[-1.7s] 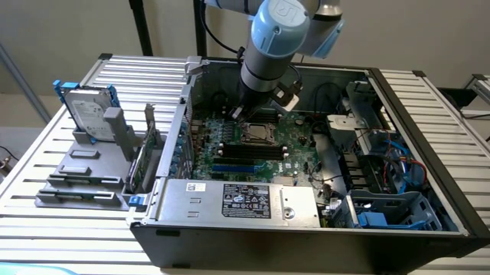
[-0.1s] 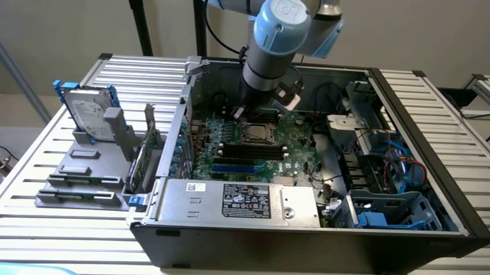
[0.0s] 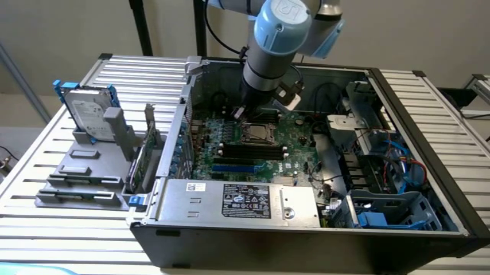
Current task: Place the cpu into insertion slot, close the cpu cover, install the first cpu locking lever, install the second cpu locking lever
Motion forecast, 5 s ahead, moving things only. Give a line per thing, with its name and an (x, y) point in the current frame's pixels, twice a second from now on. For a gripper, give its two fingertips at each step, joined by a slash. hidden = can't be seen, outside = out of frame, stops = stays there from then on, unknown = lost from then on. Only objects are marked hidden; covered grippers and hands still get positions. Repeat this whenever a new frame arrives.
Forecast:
gripper: (246, 119)/(246, 119) (247, 120)/(247, 120) (248, 120)/(248, 120) (250, 121)/(250, 120) (251, 121)/(251, 121) (251, 121)/(252, 121) (252, 121)/(252, 121) (253, 121)/(253, 121) stops

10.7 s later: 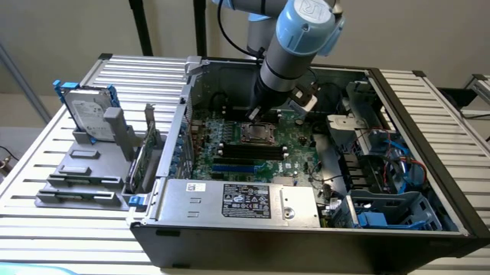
metal cpu locking lever: (273, 134) (273, 134) (273, 134) (273, 134) (273, 134) (273, 134) (273, 134) (271, 134) (268, 134) (265, 134) (263, 135)
gripper: (257, 121)/(258, 121) (257, 121)/(258, 121) (258, 122)/(258, 121) (258, 123)/(258, 123) (259, 124)/(259, 124) (259, 126)/(260, 125) (260, 128)/(260, 128) (258, 131)/(258, 131) (252, 133)/(252, 133) (248, 133)/(248, 133) (245, 133)/(245, 133)

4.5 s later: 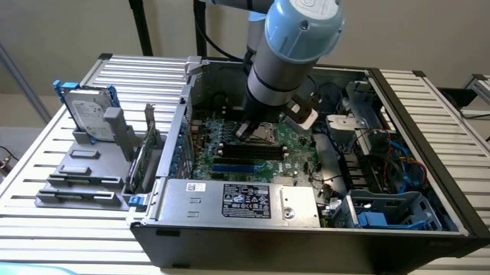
gripper: (248, 133)/(248, 133) (245, 133)/(245, 133) (245, 132)/(245, 132) (244, 132)/(244, 132) (243, 133)/(243, 133) (242, 135)/(242, 135) (241, 136)/(241, 136) stops

